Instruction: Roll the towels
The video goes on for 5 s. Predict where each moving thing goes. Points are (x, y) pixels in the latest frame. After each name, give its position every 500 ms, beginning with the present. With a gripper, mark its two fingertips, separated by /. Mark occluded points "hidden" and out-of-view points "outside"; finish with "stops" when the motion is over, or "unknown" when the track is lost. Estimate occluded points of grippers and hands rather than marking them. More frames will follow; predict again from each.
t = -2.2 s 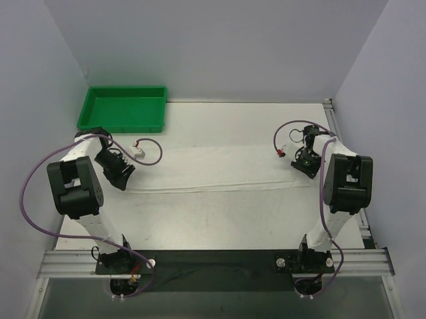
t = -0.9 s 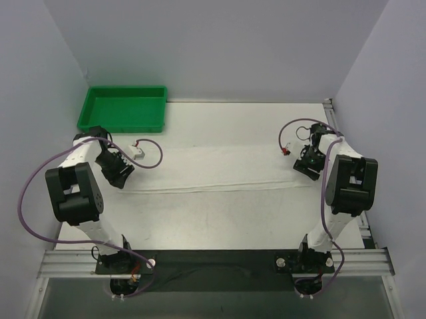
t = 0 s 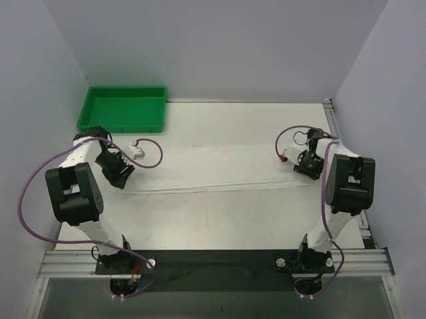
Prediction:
robot's left gripper: (118, 179)/(124, 188) (117, 180)/(122, 188) (121, 183)/(124, 191) (123, 189)/(124, 191) (123, 187)/(124, 189) (119, 178)/(120, 180) (124, 186)/(125, 188) (125, 189)/(128, 193) (125, 188)/(126, 189) (119, 179)/(121, 181) (120, 180)/(121, 181)
robot's right gripper: (315, 179)/(316, 175) (315, 177)/(316, 177) (315, 174)/(316, 174) (316, 173)/(316, 172) (316, 170)/(317, 170) stops

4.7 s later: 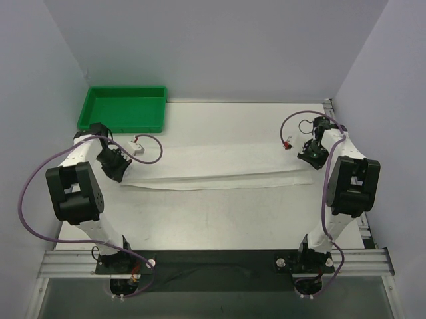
robot's left gripper: (120, 180)/(121, 181) (120, 180)/(121, 181) (119, 182)/(120, 183) (118, 183)/(122, 187) (157, 167)/(160, 175) (180, 182)/(182, 189) (187, 182)/(189, 191) (187, 186)/(187, 186) (186, 184)/(186, 185) (184, 186)/(184, 186) (183, 187)/(183, 188)
robot's right gripper: (317, 169)/(318, 168) (318, 167)/(318, 166) (314, 185)/(314, 184) (316, 191)/(319, 185) (291, 181)/(293, 177) (282, 189)/(284, 185) (282, 189)/(284, 184) (283, 186)/(283, 186) (285, 183)/(285, 183) (286, 184)/(287, 181) (287, 186)/(288, 183)

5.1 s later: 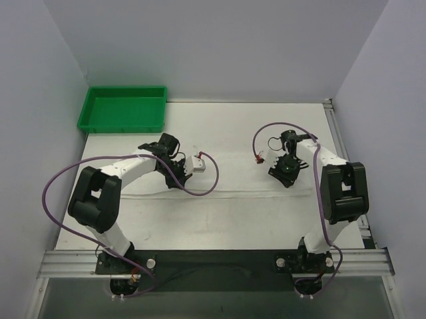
robot's left gripper: (183, 187)/(183, 188) (183, 187)/(183, 188) (180, 186)/(180, 187) (180, 186)/(180, 186) (180, 185)/(180, 186) (180, 185)/(180, 185) (179, 199)/(180, 200) (181, 201)/(181, 201) (166, 176)/(171, 185) (138, 165)/(149, 170) (134, 161)/(146, 166)
robot's right gripper: (287, 187)/(288, 184) (288, 187)/(288, 187) (293, 183)/(294, 181) (286, 190)/(287, 187) (287, 189)/(287, 189) (291, 182)/(291, 182) (290, 194)/(290, 194) (289, 191)/(289, 191) (295, 175)/(302, 169) (304, 159)/(313, 159) (292, 168)/(299, 168)

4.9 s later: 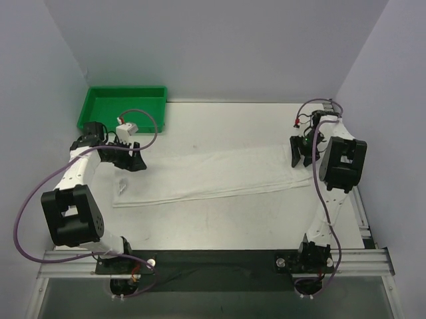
white towel: (213, 174) (218, 174) (222, 172) (209, 174) (196, 178) (194, 178) (192, 178) (192, 178) (197, 179) (217, 184) (223, 176)
robot's left gripper: (135, 162)/(146, 167) (133, 160)/(146, 164) (142, 173)/(152, 174) (146, 180)/(153, 179) (145, 180)/(152, 180) (146, 181)/(152, 181) (149, 178)/(156, 178) (170, 166)/(176, 169) (198, 172)/(204, 175) (179, 165)/(186, 168) (192, 155)/(198, 157)
robot's right gripper: (293, 167)/(302, 167) (304, 166)/(305, 166) (295, 148)/(295, 148) (242, 158)/(243, 158) (226, 166)/(227, 166) (219, 167)/(219, 167) (200, 165)/(212, 166) (233, 142)/(237, 143) (243, 162)/(246, 163) (265, 187)/(268, 188) (267, 188)/(270, 190)

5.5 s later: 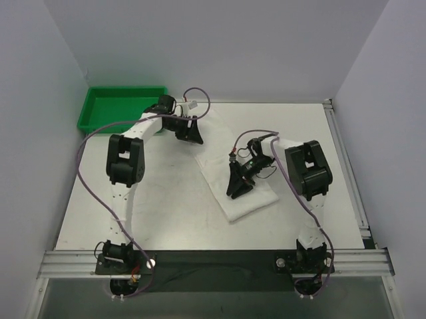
robot's left gripper: (196, 141)/(203, 142) (196, 150)/(203, 155) (194, 160)/(201, 163) (209, 183)/(213, 196) (219, 213)/(219, 229) (218, 222)/(218, 223) (218, 207)/(218, 208) (210, 179)/(210, 179) (208, 174)/(209, 176) (189, 157)/(193, 163) (186, 149)/(192, 163)
robot's right gripper: (229, 195)/(232, 197) (256, 169)/(260, 171) (256, 197)/(259, 200) (269, 169)/(273, 172) (235, 168)/(239, 170) (239, 177)/(242, 178) (251, 156)/(255, 158) (252, 147)/(258, 149) (238, 164)/(241, 166) (235, 176)/(238, 179) (224, 171)/(227, 172)

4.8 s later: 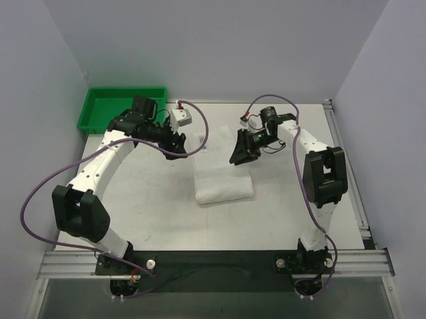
white towel: (222, 168) (221, 169) (220, 169) (222, 172) (222, 173) (219, 172) (214, 173) (210, 175) (210, 177) (212, 179) (215, 180)
robot's left gripper: (182, 142)/(188, 155) (208, 180)/(209, 200) (216, 192)/(215, 206) (216, 201)/(216, 203) (215, 200)/(215, 201) (214, 198)/(214, 198) (212, 197)/(212, 197) (200, 201)/(202, 199) (178, 172)/(181, 170) (176, 163)/(180, 175) (206, 190)/(203, 206)
robot's right gripper: (230, 163)/(234, 164) (220, 188)/(222, 189) (221, 188)/(222, 189) (252, 160)/(259, 162) (264, 188)/(270, 178) (238, 204)/(239, 188) (232, 197)/(232, 195) (222, 201)/(222, 200) (228, 211)/(228, 210) (226, 208)/(227, 208) (222, 204)/(222, 205)

